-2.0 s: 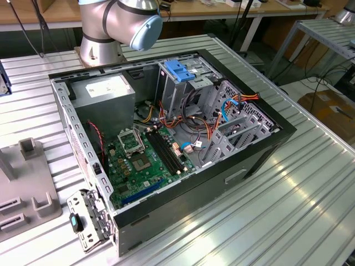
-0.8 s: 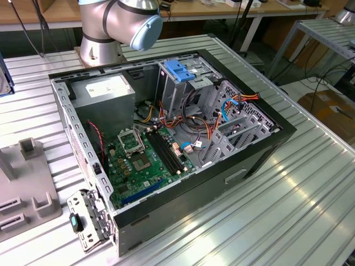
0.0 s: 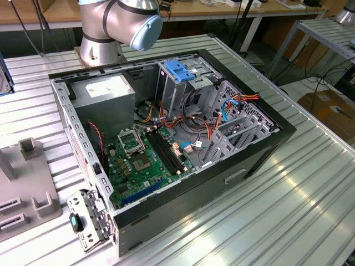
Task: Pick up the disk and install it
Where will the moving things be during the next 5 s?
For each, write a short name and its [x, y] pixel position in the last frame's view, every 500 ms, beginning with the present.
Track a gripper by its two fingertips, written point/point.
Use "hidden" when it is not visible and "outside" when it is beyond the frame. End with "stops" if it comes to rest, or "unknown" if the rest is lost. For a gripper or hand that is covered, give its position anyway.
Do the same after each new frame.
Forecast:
hard disk in blue caddy: [5, 78] [5, 77] [5, 76] [5, 74] [6, 71] [7, 66] [9, 62] [10, 57] [12, 53] [13, 51] [15, 49]

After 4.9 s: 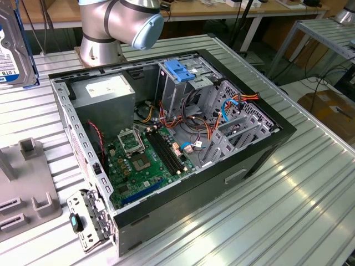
hard disk in blue caddy: [14, 49] [16, 48] [17, 47] [19, 46] [21, 46] [23, 45] [25, 45] [28, 44] [30, 44] [32, 43] [34, 43]
gripper: outside outside outside outside outside [1, 15]/[3, 23] [6, 14]/[9, 23] [11, 14]/[13, 22] [16, 14]/[19, 22] [21, 13]/[24, 22] [24, 13]/[27, 21]

